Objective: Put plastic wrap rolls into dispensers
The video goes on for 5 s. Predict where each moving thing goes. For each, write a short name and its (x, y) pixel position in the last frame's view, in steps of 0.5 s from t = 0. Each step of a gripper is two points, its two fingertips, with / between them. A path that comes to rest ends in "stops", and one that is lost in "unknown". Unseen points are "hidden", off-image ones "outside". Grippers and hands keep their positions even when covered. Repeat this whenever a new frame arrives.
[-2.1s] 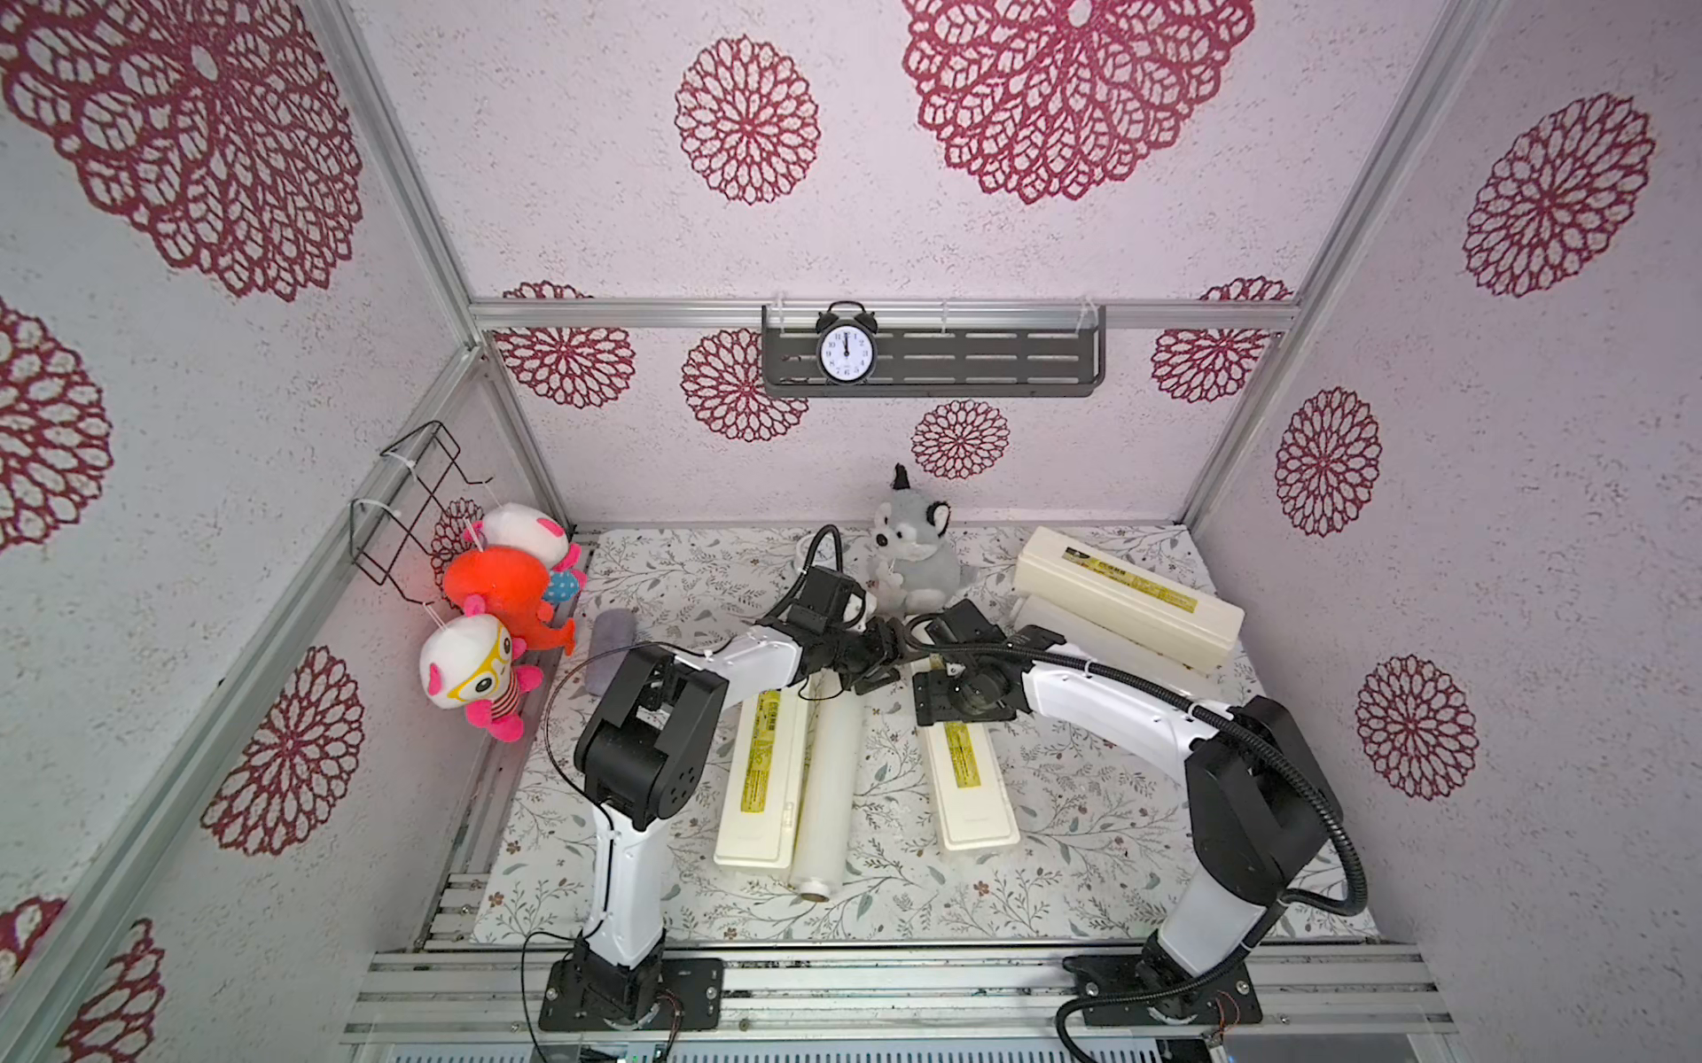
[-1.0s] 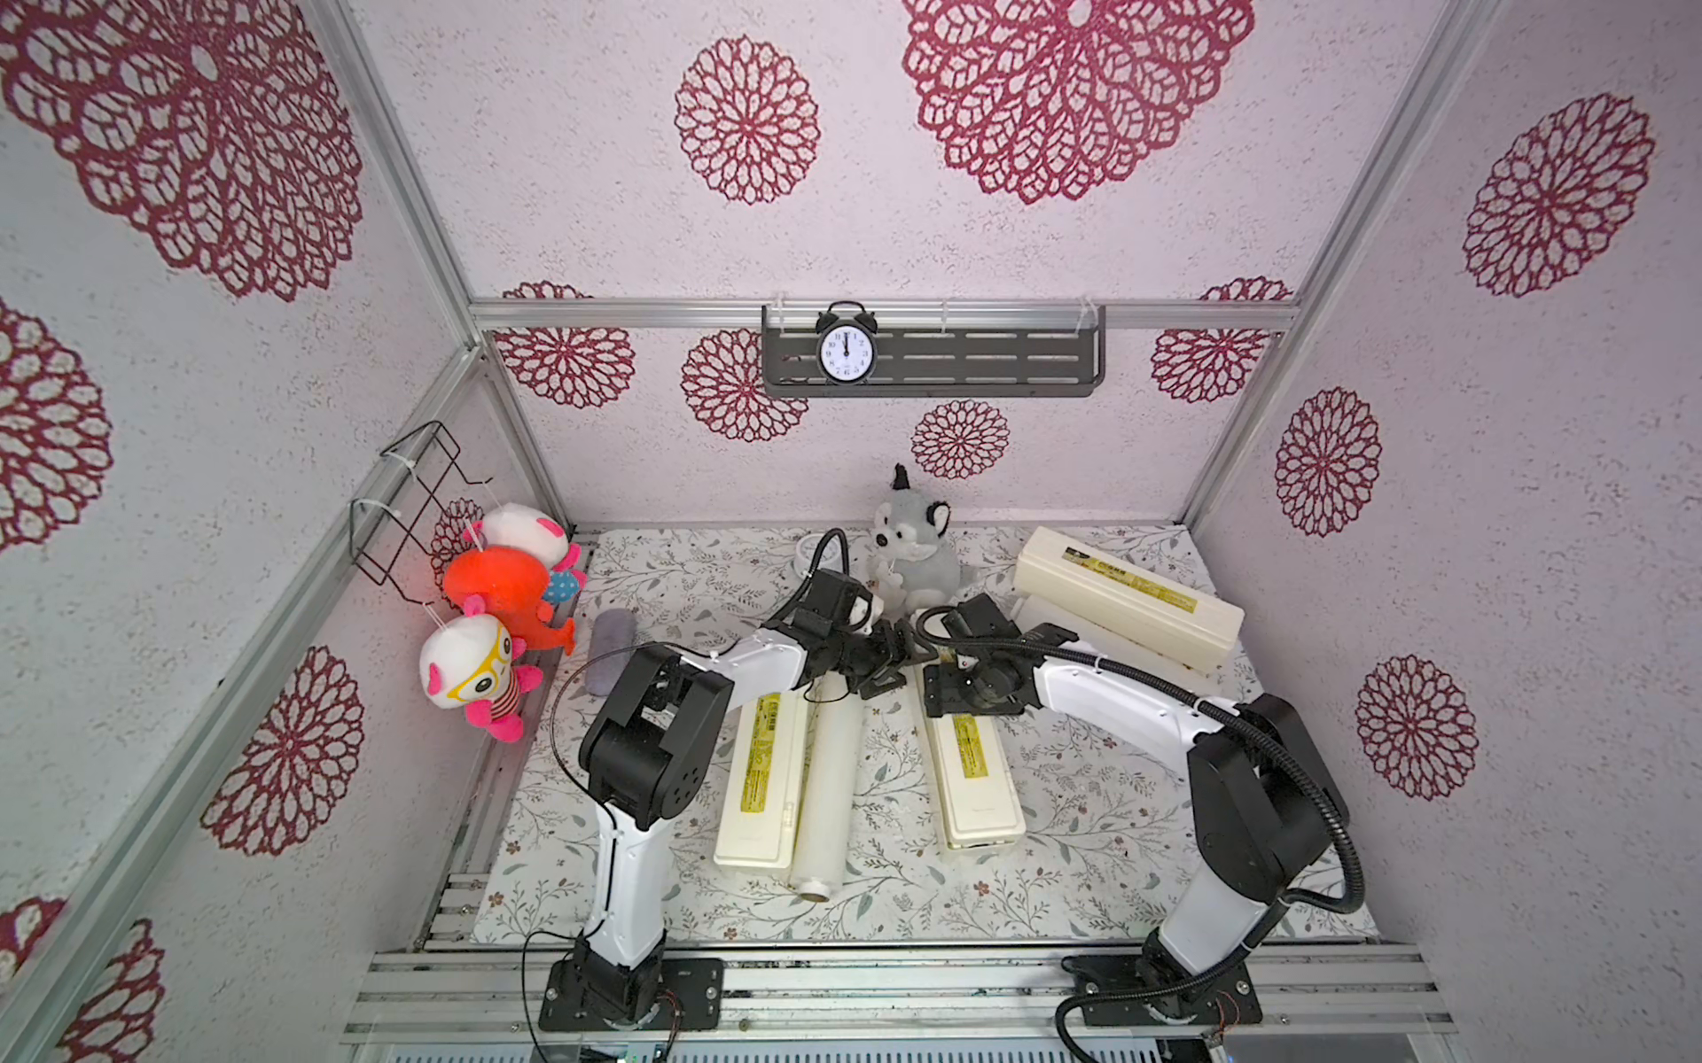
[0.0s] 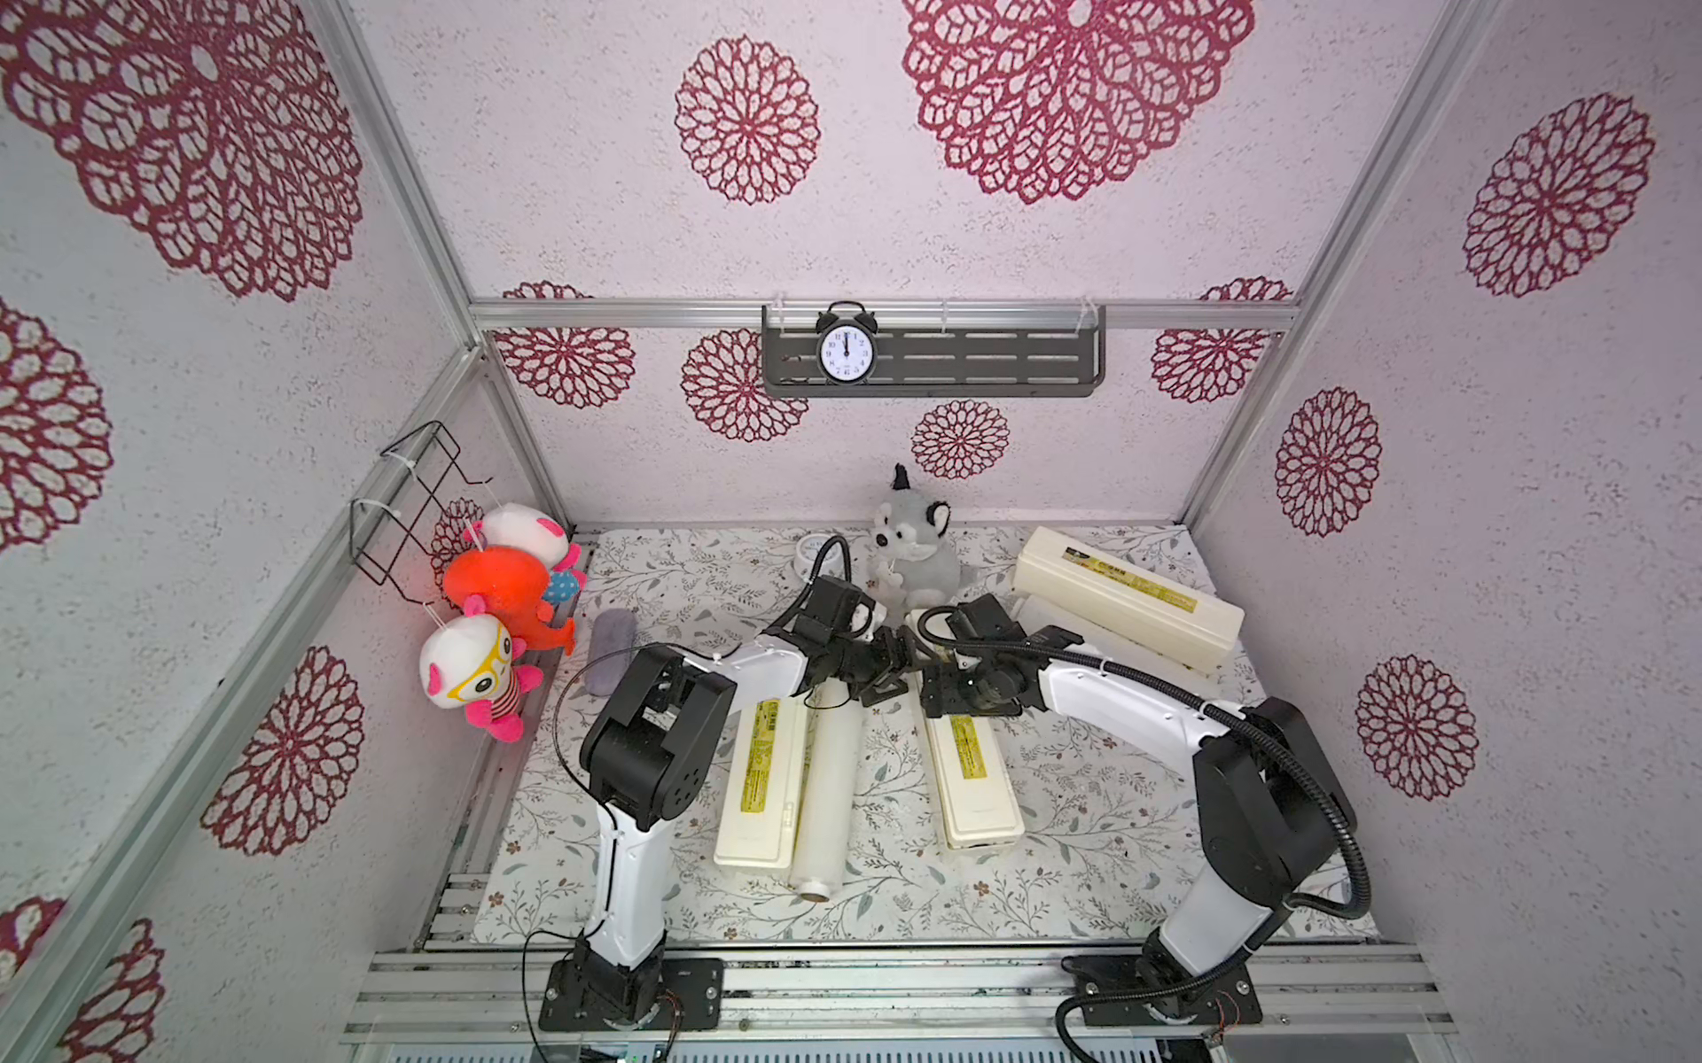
robot's left gripper: (908, 688)/(939, 662) (910, 692)/(938, 669) (909, 692)/(936, 670) (909, 692)/(936, 671) (911, 740)/(945, 719) (916, 788)/(951, 764) (917, 798)/(949, 770) (918, 799)/(946, 769) (914, 807)/(949, 766) (914, 816)/(953, 784) (911, 836)/(950, 807)
robot's right gripper: (923, 701)/(977, 701) (913, 709)/(976, 706) (920, 708)/(984, 706) (946, 780)/(994, 786) (942, 784)/(980, 794) (940, 784)/(977, 795) (936, 783)/(976, 794) (928, 784)/(971, 795) (926, 786)/(969, 797) (927, 803)/(975, 812) (953, 805)/(997, 818)

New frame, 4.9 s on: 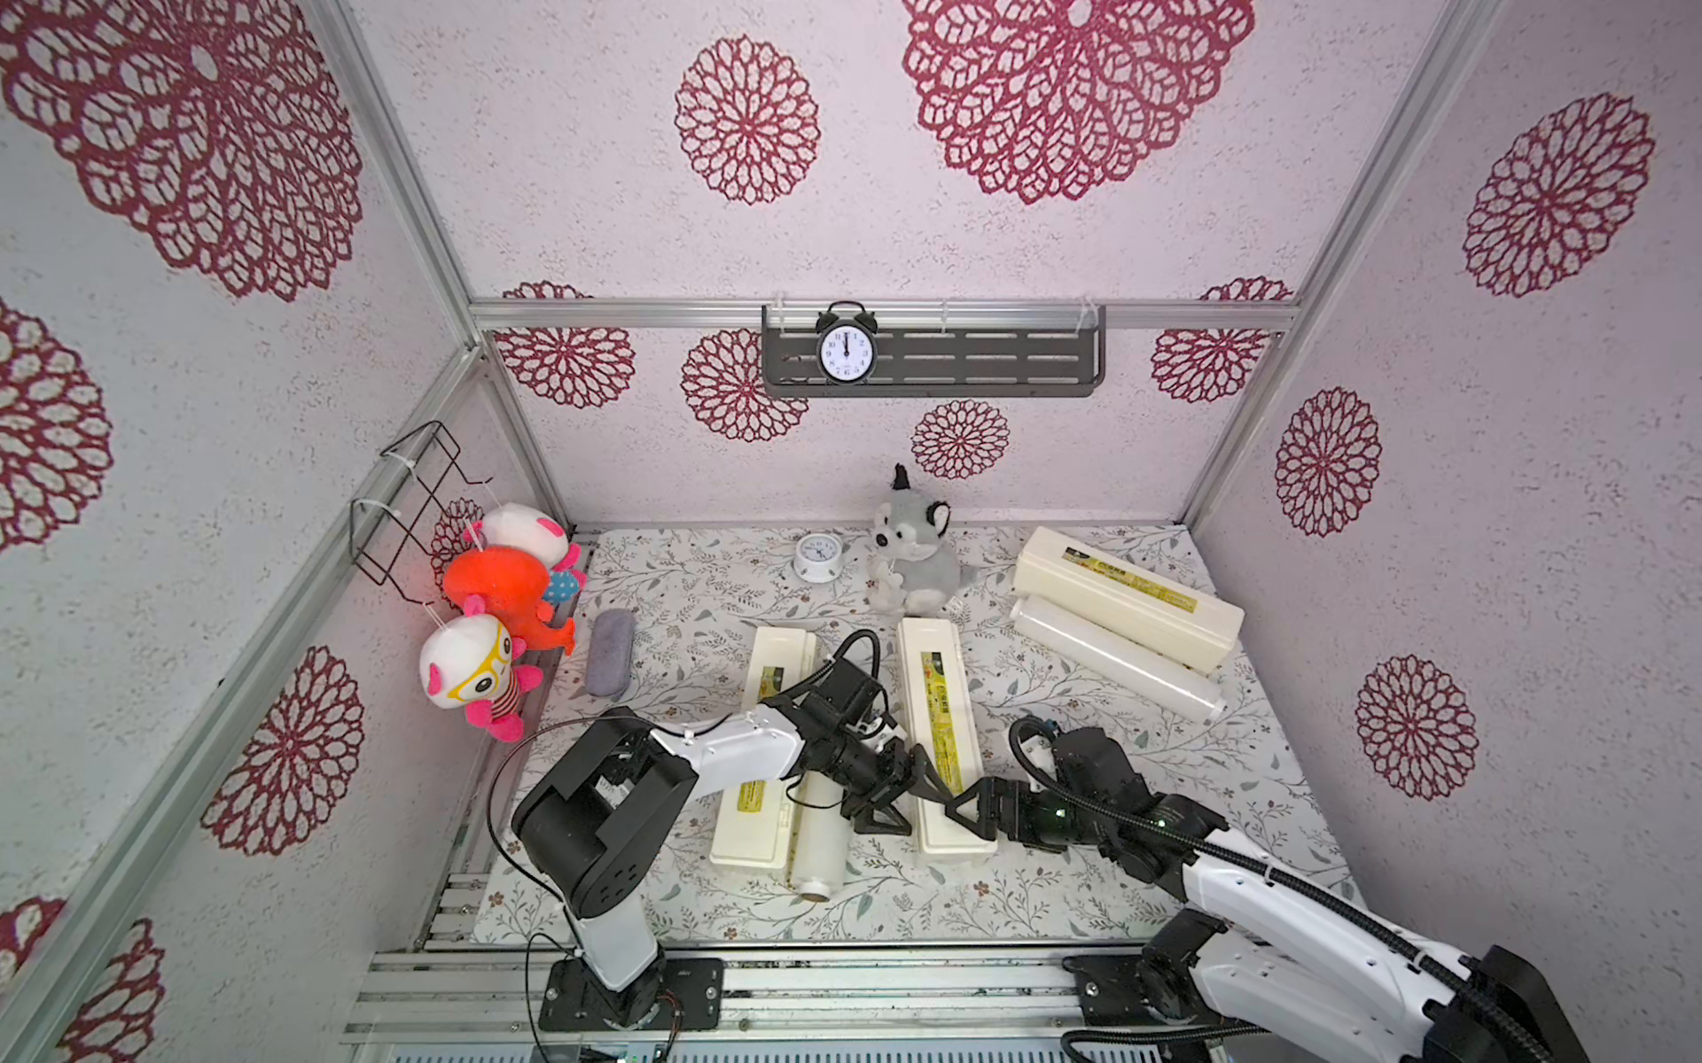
robot's left gripper: (912, 833)/(952, 804) (916, 833)/(954, 804) (926, 828)/(963, 790) (928, 827)/(967, 786) (926, 822)/(963, 788) (920, 815)/(955, 790) (904, 769)/(947, 742) (910, 711)/(947, 683) (909, 686)/(941, 658) (913, 675)/(938, 648) (911, 666)/(938, 639)
robot's right gripper: (947, 809)/(993, 821) (957, 802)/(987, 816) (953, 791)/(980, 807) (953, 785)/(981, 806) (948, 786)/(979, 803) (947, 788)/(981, 801) (953, 764)/(988, 783) (951, 689)/(980, 709) (946, 652)/(967, 672) stops

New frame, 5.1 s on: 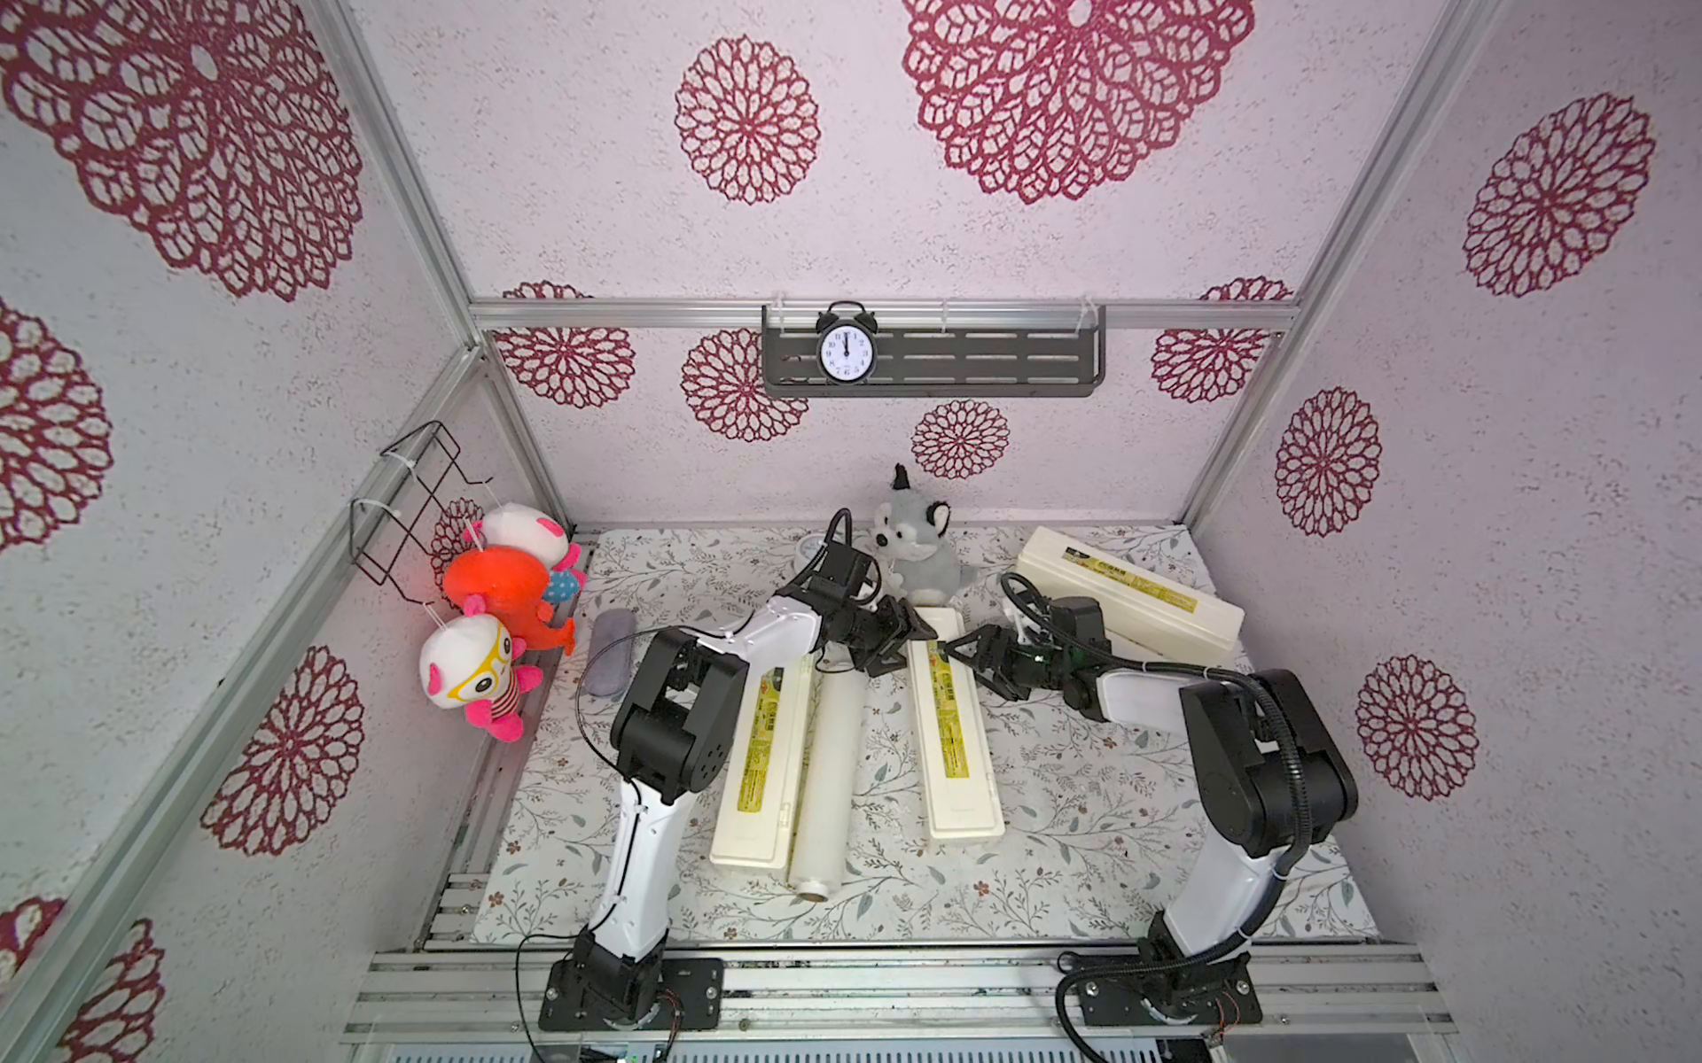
robot's left gripper: (910, 663)/(937, 636) (908, 652)/(933, 629) (906, 653)/(931, 631) (879, 648)/(904, 621) (871, 643)/(893, 616) (881, 650)/(901, 625) (898, 668)/(920, 644) (917, 681)/(944, 655) (920, 688)/(948, 661) (918, 693)/(943, 671) (917, 695)/(940, 674)
robot's right gripper: (944, 648)/(964, 669) (940, 645)/(960, 663) (928, 655)/(965, 670) (914, 688)/(972, 692) (907, 694)/(968, 695) (913, 693)/(964, 707) (937, 686)/(978, 711) (935, 686)/(981, 710) (931, 688)/(984, 706) (929, 694)/(986, 706) (929, 689)/(992, 693)

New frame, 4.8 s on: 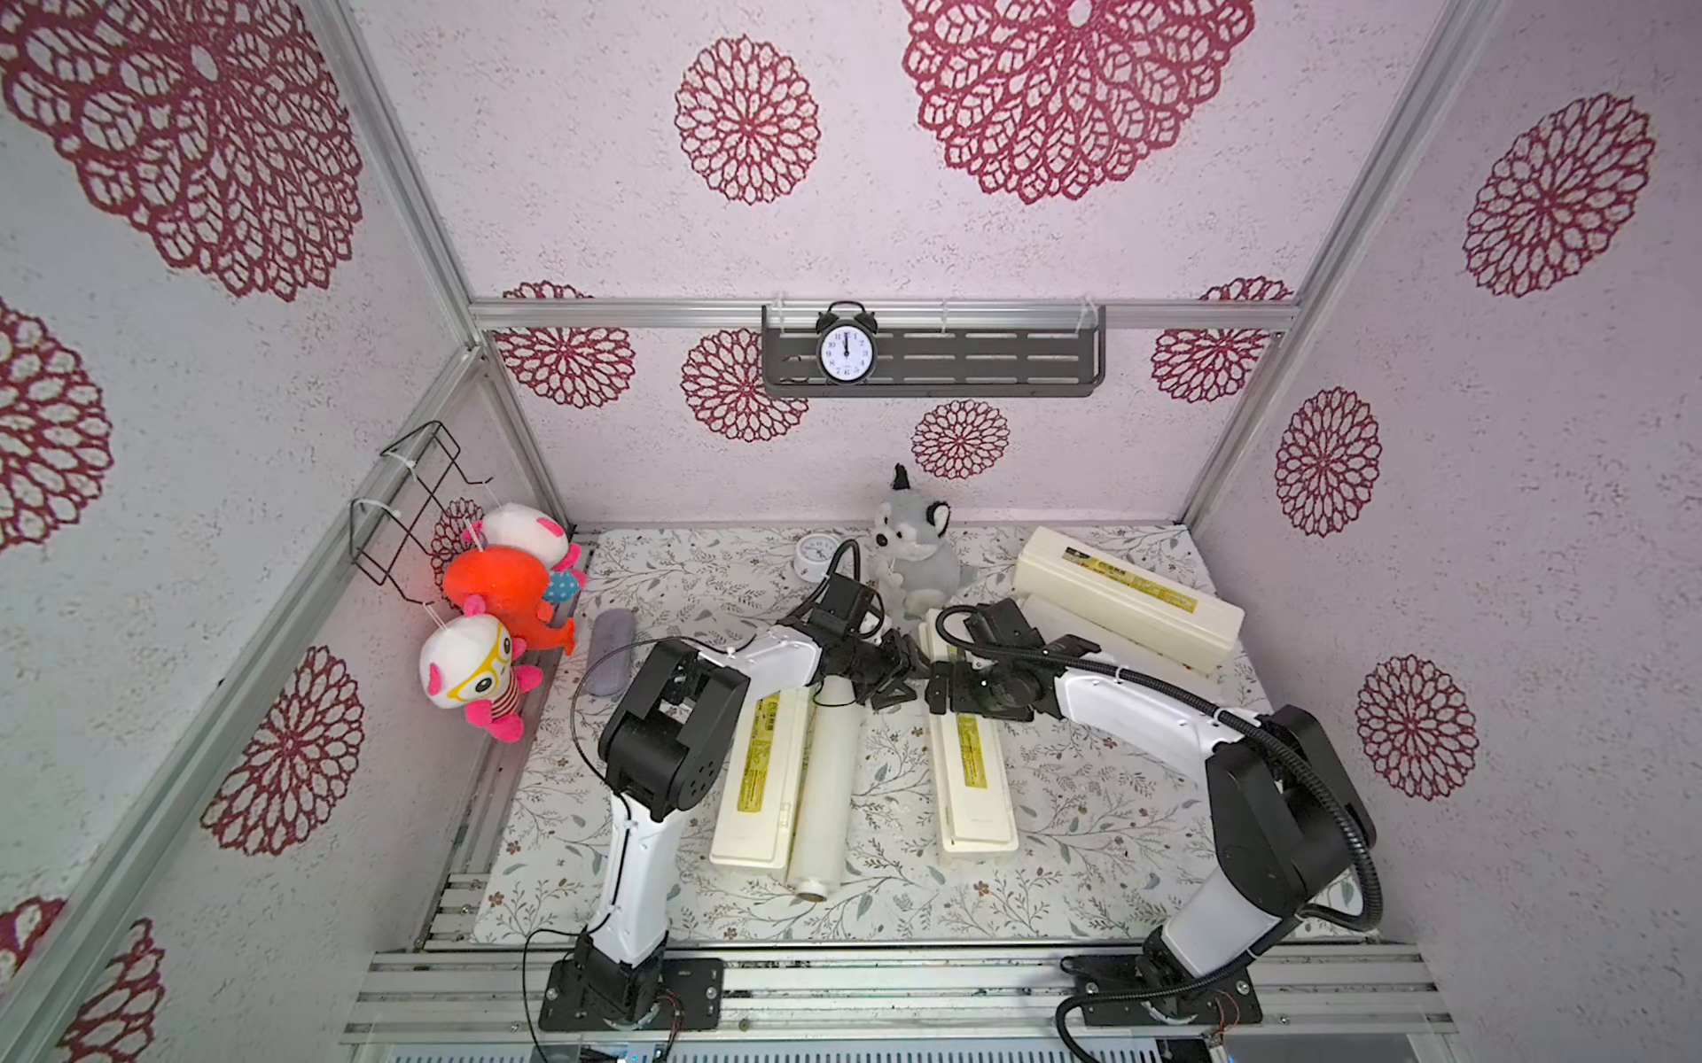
cream dispenser base: (766, 747) (766, 747) (766, 747) (766, 747) (766, 747) (766, 747) (767, 747) (772, 746) (787, 743) (804, 731) (813, 728)
cream dispenser lid with yellow label: (766, 744) (766, 744) (766, 744) (766, 744) (766, 744) (766, 744) (767, 744) (772, 743) (787, 740) (804, 727) (813, 723)
plastic wrap roll: (830, 779) (830, 779) (830, 779) (830, 779) (830, 779) (830, 779) (830, 779) (833, 779) (846, 779) (869, 759) (881, 748)
robot's left gripper: (917, 696)/(940, 675) (917, 694)/(939, 674) (917, 695)/(939, 676) (916, 695)/(937, 675) (913, 689)/(937, 668) (876, 634)/(909, 612) (709, 704)/(746, 672) (724, 752)/(758, 718) (755, 753)/(786, 720) (776, 738)/(804, 705) (781, 733)/(809, 700)
robot's right gripper: (930, 695)/(991, 702) (933, 684)/(998, 685) (946, 673)/(1011, 675) (996, 665)/(1063, 676) (997, 669)/(1060, 680) (970, 664)/(1034, 670) (866, 691)/(924, 690) (826, 712)/(879, 712) (828, 701)/(874, 702) (824, 678)/(860, 677) (833, 677)/(881, 671)

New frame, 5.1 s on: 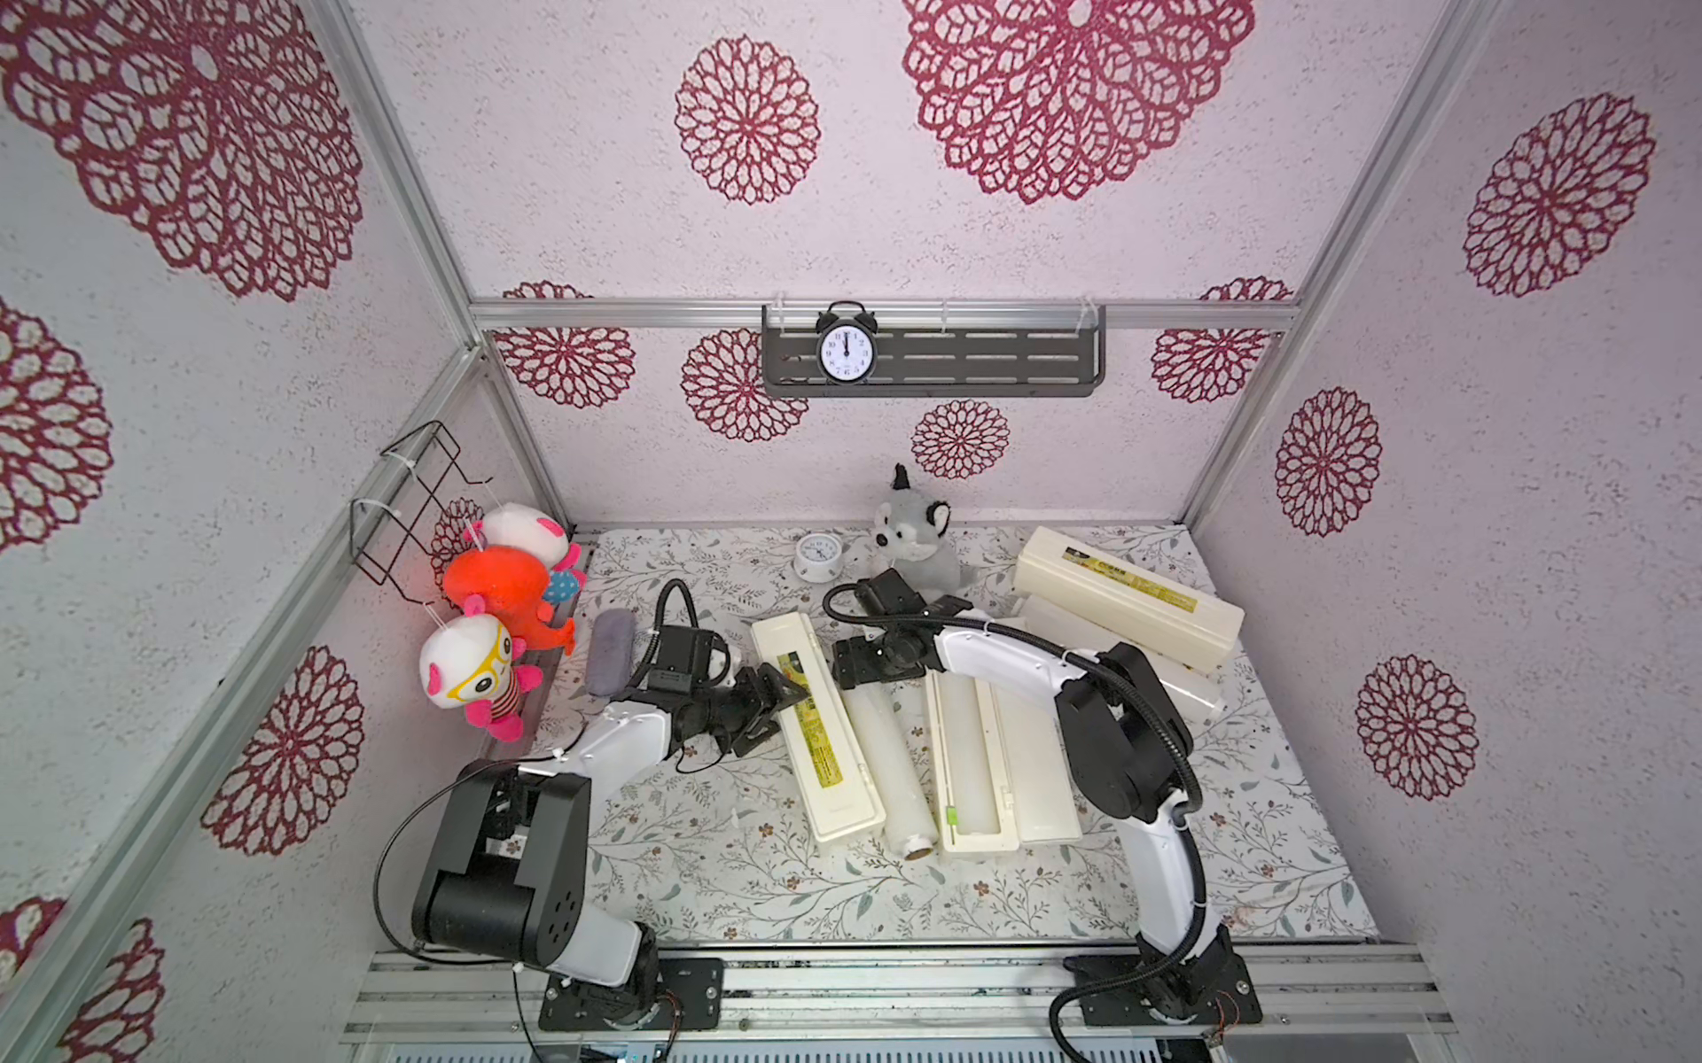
cream dispenser base: (814, 728) (814, 728) (814, 728) (814, 728) (814, 728) (819, 730) (832, 739) (856, 726) (862, 712) stops
cream dispenser lid with yellow label: (814, 723) (814, 723) (814, 723) (814, 723) (814, 723) (819, 725) (840, 731) (878, 717) (886, 702) stops
robot's left gripper: (778, 728)/(805, 694) (723, 711)/(747, 674) (704, 723)/(725, 685) (706, 725)/(728, 687) (706, 724)/(727, 686) (706, 723)/(726, 685) (707, 721)/(728, 682) (740, 663)/(760, 629) (790, 620)/(800, 602) (798, 599)/(803, 586) (796, 609)/(817, 594)
robot's right gripper: (836, 672)/(886, 665) (832, 642)/(891, 628) (785, 662)/(843, 641) (768, 677)/(824, 658) (765, 686)/(822, 664) (769, 701)/(826, 676) (778, 709)/(831, 690) (815, 666)/(855, 666) (820, 653)/(843, 655) (827, 635)/(841, 641) (827, 641)/(842, 651)

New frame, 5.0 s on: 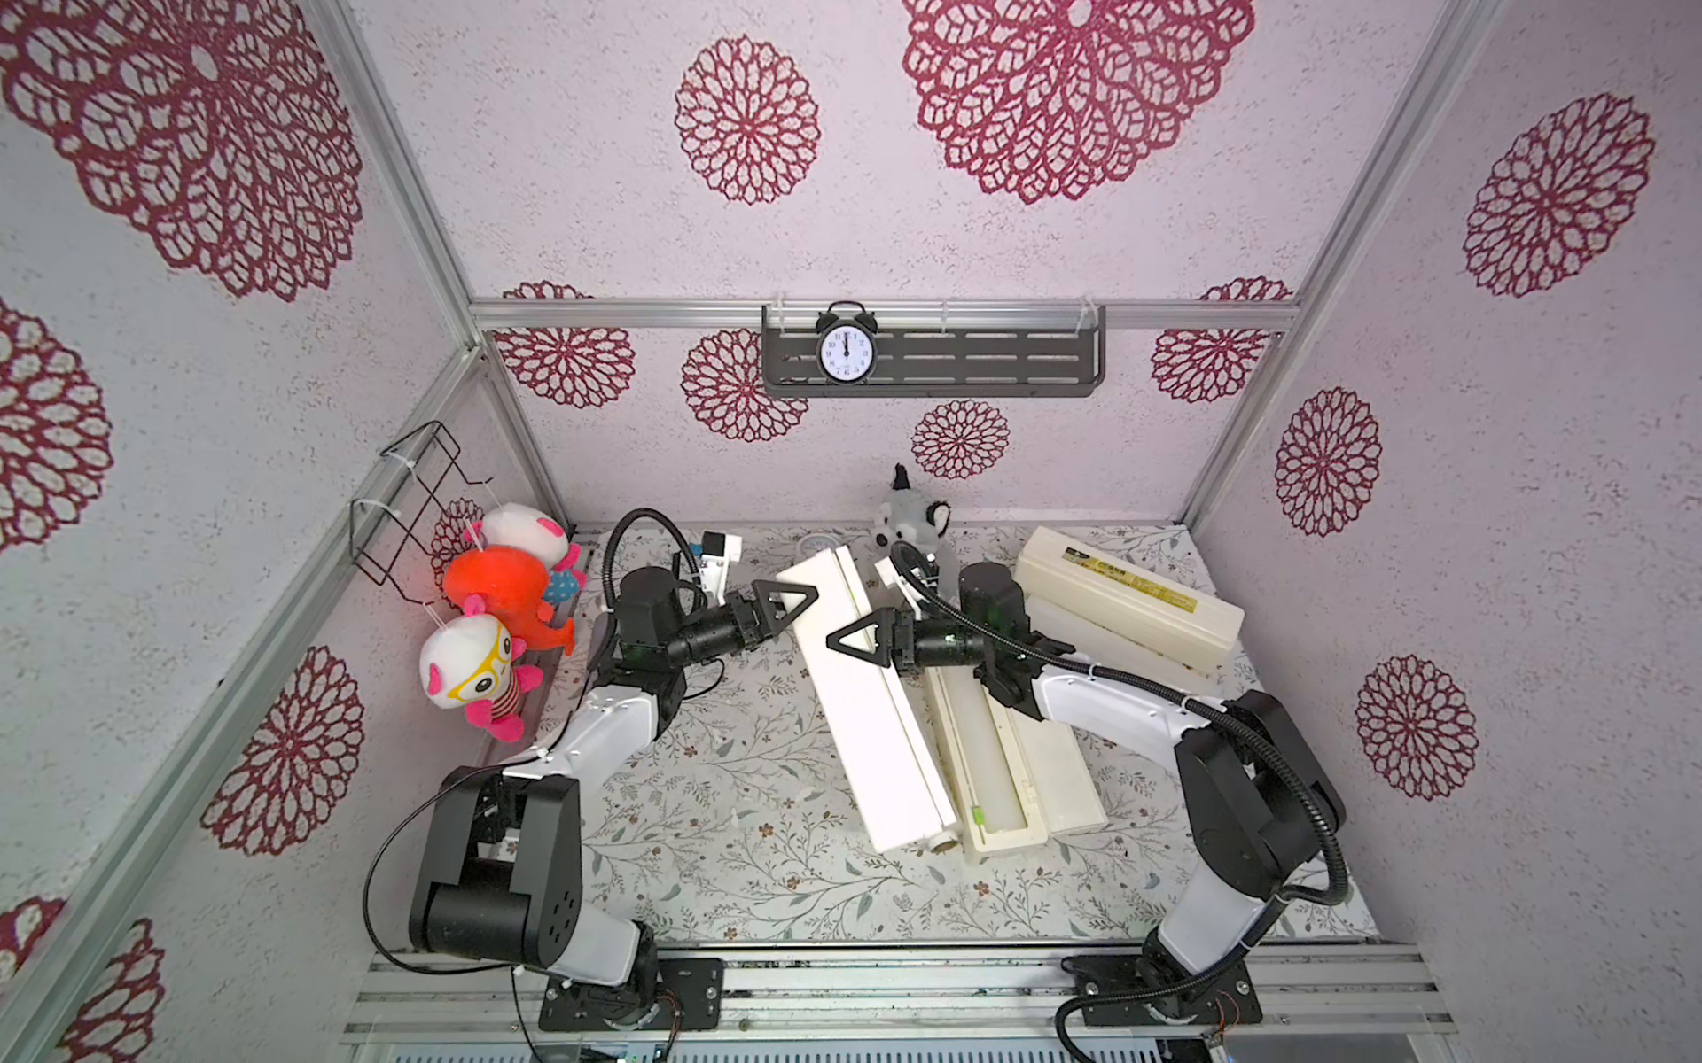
cream dispenser base: (862, 702) (852, 700) (845, 702) (842, 705) (839, 707) (834, 708) (831, 714) (825, 714) (813, 704) (794, 693) (749, 679)
robot's left gripper: (796, 609)/(817, 594) (799, 605)/(812, 592) (808, 614)/(817, 597) (800, 616)/(807, 598) (797, 617)/(804, 596) (792, 613)/(796, 593) (793, 619)/(800, 600) (797, 627)/(798, 608) (790, 630)/(793, 611) (752, 616)/(756, 595) (726, 620)/(739, 591)
robot's right gripper: (827, 641)/(842, 651) (818, 634)/(825, 644) (813, 643)/(821, 653) (809, 647)/(821, 654) (807, 650)/(820, 655) (806, 649)/(818, 653) (811, 652)/(822, 659) (824, 654)/(828, 665) (827, 650)/(831, 662) (838, 646)/(845, 658) (847, 645)/(878, 651)

